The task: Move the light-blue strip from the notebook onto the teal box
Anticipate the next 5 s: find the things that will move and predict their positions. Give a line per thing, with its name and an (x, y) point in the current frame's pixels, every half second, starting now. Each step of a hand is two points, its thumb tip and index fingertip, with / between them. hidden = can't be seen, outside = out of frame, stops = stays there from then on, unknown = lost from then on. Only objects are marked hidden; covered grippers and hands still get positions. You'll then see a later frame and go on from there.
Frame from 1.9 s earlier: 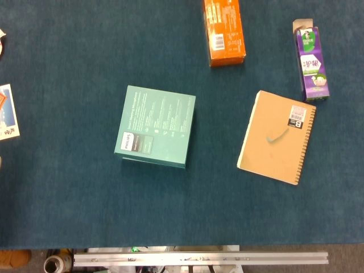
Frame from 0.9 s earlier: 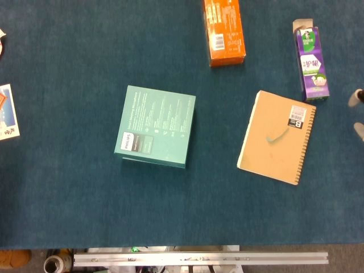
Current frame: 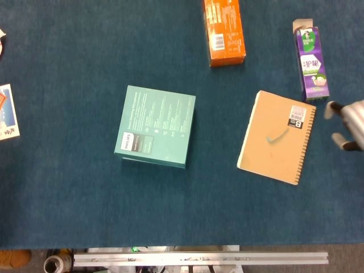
light-blue paper strip: (278, 136) (278, 136) (278, 136) (278, 136) (278, 136) (278, 136) (274, 131) (261, 115) (225, 112) (193, 113) (175, 111)
right robot hand: (334, 136)/(327, 117) (305, 139)/(298, 127) (293, 139)/(285, 126) (287, 139)/(280, 129) (284, 137)/(280, 131) (284, 134)/(282, 130) (282, 131)/(280, 127) (270, 115)/(269, 112) (234, 111)/(232, 108) (203, 112)/(200, 109) (186, 111)/(183, 107)

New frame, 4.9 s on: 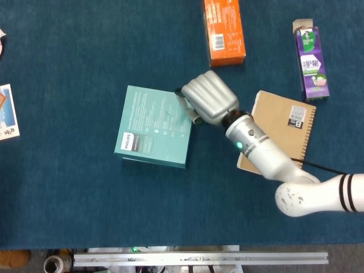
light-blue paper strip: (177, 111) (167, 112) (163, 114) (164, 116) stops
right robot hand: (188, 110)/(185, 107) (177, 112)/(175, 108) (171, 112)/(168, 109) (169, 114)/(164, 109) (190, 100)/(183, 94) (266, 90)/(262, 85) (327, 87)/(325, 83) (344, 87)/(342, 84) (352, 87)/(350, 84) (358, 87)/(356, 84) (362, 88)/(360, 84)
left robot hand: outside outside outside outside outside (19, 144)/(26, 105) (56, 134)/(75, 106) (99, 132)/(123, 115) (129, 129)/(153, 117) (141, 132)/(163, 121) (141, 136)/(163, 126)

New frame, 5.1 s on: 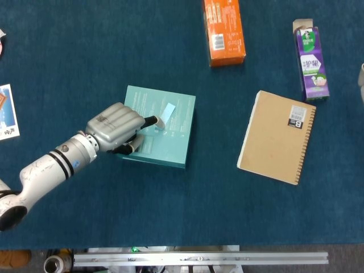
left robot hand: (141, 137)/(163, 127) (140, 138)/(161, 128) (138, 138)/(159, 128) (134, 136)/(155, 128) (134, 137)/(156, 130) (135, 138)/(157, 131) (136, 140)/(158, 132) (134, 139)/(156, 131) (133, 139)/(154, 131) (136, 140)/(158, 133) (137, 138)/(158, 130)

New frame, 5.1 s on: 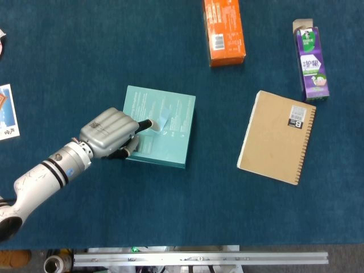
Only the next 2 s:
left robot hand: (137, 138)/(158, 129) (139, 137)/(159, 129) (138, 136)/(159, 126) (123, 128)/(145, 115) (84, 116)/(104, 95)

